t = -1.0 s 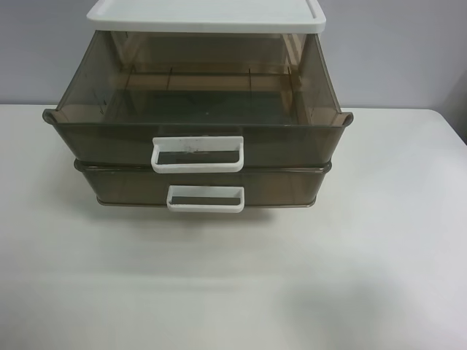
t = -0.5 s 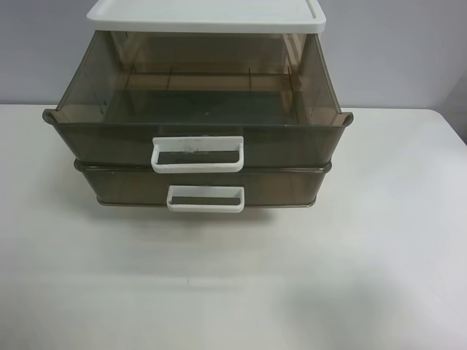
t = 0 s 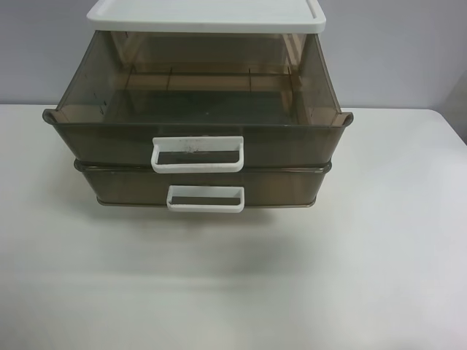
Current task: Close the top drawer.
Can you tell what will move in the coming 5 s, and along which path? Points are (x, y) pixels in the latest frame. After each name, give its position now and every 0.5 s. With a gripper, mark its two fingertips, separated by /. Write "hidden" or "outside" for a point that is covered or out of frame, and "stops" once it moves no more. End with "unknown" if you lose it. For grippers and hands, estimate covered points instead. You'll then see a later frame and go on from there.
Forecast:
translucent brown drawer with white handle: (200, 104) (200, 104) (200, 104) (200, 104) (203, 95) (206, 80) (207, 64) (207, 58) stops
black robot gripper: outside (212, 179)/(223, 190) outside outside (148, 285)/(164, 289) (170, 204)/(184, 208) (176, 146)/(187, 151) (164, 117)/(174, 121) (174, 69)/(184, 71) outside outside

